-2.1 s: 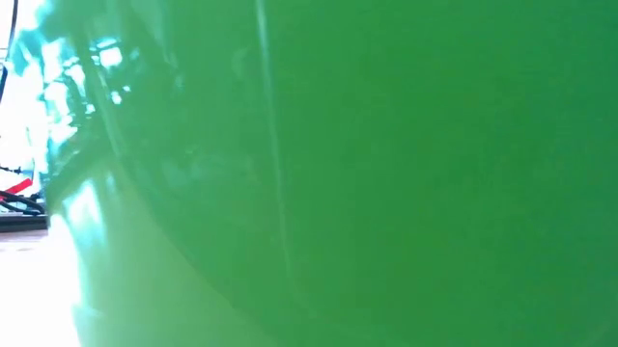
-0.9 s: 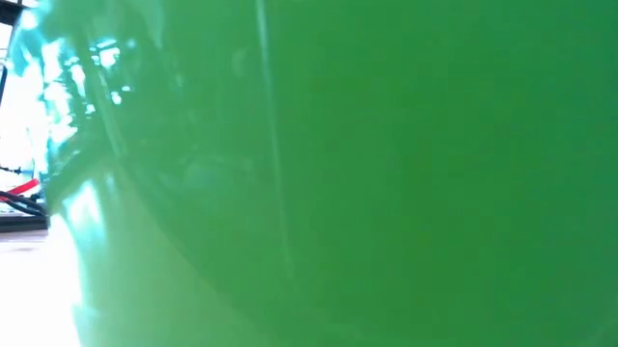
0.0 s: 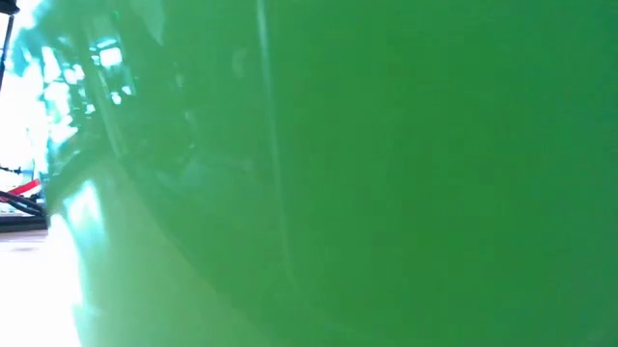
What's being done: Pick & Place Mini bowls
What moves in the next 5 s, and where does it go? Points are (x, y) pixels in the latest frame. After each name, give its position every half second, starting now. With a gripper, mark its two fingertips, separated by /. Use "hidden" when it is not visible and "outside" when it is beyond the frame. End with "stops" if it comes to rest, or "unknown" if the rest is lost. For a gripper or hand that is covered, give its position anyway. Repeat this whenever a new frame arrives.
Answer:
green plastic mini bowl: (357, 173) (357, 173) (357, 173) (357, 173) (359, 173) (389, 173) (451, 161) (472, 128) (411, 100) (390, 124) (395, 150)
left gripper: outside outside outside outside outside outside (191, 21)/(203, 2) (194, 23)/(205, 7) (203, 33)/(209, 22) (239, 41)/(243, 34) (242, 40)/(247, 33)
right gripper: outside outside outside outside outside outside outside (349, 80)/(357, 81) (375, 81)/(380, 83) (392, 114)/(396, 115) (399, 138)/(403, 139)

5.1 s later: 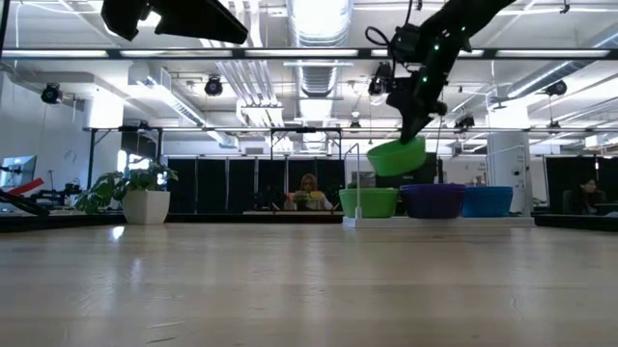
green plastic mini bowl: (397, 156) (382, 165) (370, 174) (368, 186) (368, 187) (367, 193) (367, 198) stops
left gripper: (242, 40)/(247, 33) (242, 39)/(246, 32) (241, 39)/(245, 32) (241, 39)/(245, 32) (241, 39)/(245, 32) (241, 39)/(245, 32) outside outside outside outside (144, 16)/(145, 11)
right gripper: (401, 144)/(405, 145) (386, 152)/(390, 153) (374, 159)/(378, 161) (373, 162)/(380, 164) (375, 164)/(382, 166) (376, 173)/(383, 174) (384, 143)/(391, 144) outside outside outside outside

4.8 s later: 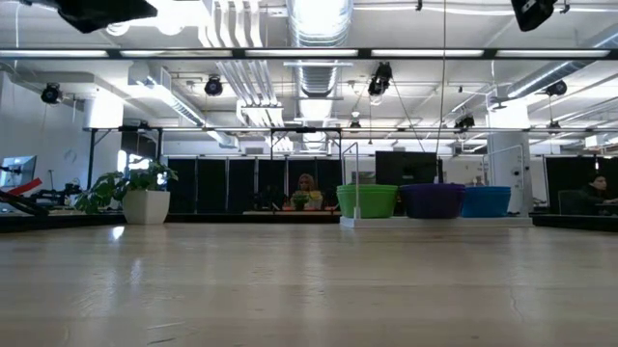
left gripper: (155, 14)/(156, 10) (127, 18)/(127, 13) (127, 19)/(128, 14) (127, 20)/(128, 15) (130, 27)/(131, 22) (132, 37)/(132, 31) (128, 50)/(129, 44) (116, 51)/(117, 45) (118, 55)/(119, 48) stops
right gripper: outside outside outside outside outside (513, 20)/(514, 25) (499, 65)/(501, 70) (495, 78)/(497, 84) stops

